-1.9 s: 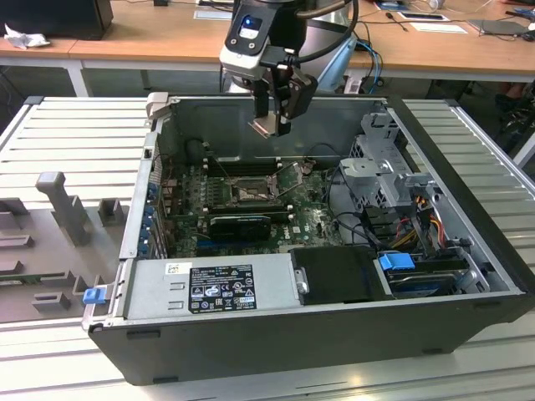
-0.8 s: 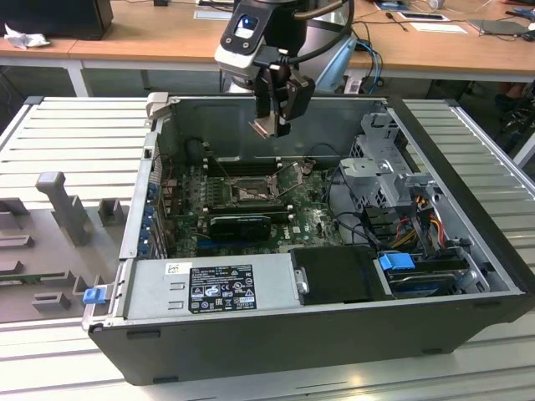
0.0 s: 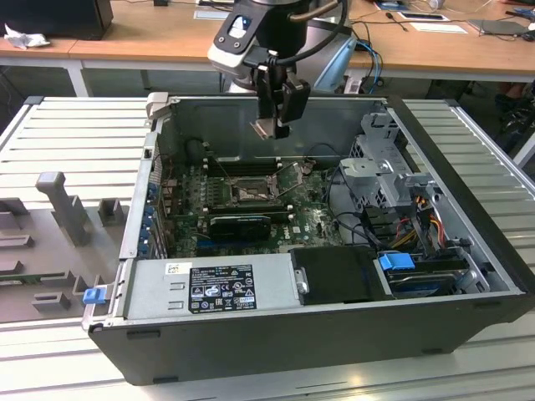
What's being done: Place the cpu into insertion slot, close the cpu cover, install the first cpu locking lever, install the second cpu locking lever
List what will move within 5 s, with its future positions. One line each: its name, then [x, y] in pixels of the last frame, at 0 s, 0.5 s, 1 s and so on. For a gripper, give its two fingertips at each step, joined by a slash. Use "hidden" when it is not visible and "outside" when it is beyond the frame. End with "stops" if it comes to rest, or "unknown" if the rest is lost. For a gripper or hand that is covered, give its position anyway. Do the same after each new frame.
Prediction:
silver cpu chip: [267, 128] [268, 130] [268, 133] [268, 136] [267, 140] [267, 141] [267, 142] stops
gripper: [280, 138]/[267, 121] [279, 139]/[269, 122] [279, 141]/[269, 124] [278, 147]/[268, 130] [278, 150]/[268, 133] [278, 152]/[268, 135] [278, 153]/[268, 135] stops

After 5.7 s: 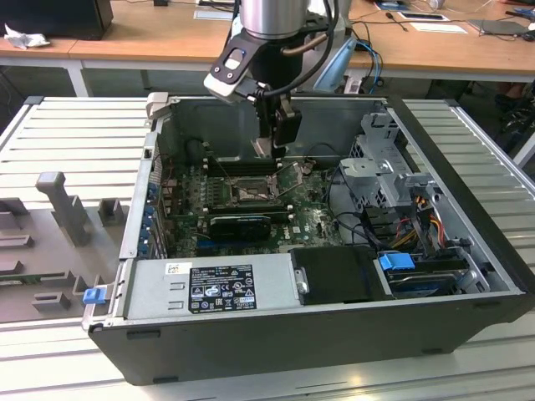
silver cpu chip: [266, 147] [266, 148] [266, 150] [266, 151] [266, 152] [266, 153] [265, 154] stops

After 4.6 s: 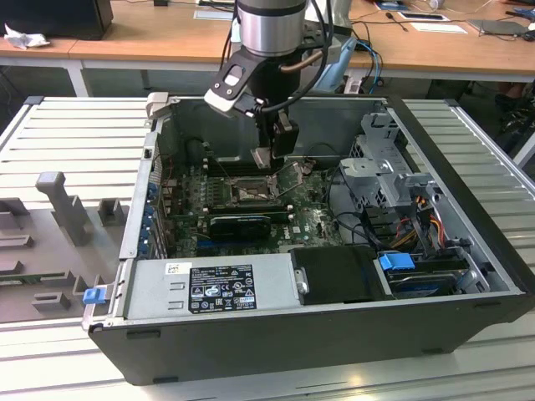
silver cpu chip: [265, 157] [265, 158] [264, 162] [263, 166] [263, 167] [263, 168] [263, 169] [263, 170] [261, 172] [260, 175] [258, 178]
gripper: [276, 168]/[267, 150] [275, 168]/[267, 151] [274, 172]/[266, 154] [273, 177]/[267, 159] [272, 178]/[266, 160] [272, 179]/[266, 161] [272, 180]/[266, 162] [272, 181]/[266, 163] [270, 184]/[265, 166] [268, 188]/[264, 170] [265, 188]/[263, 171]

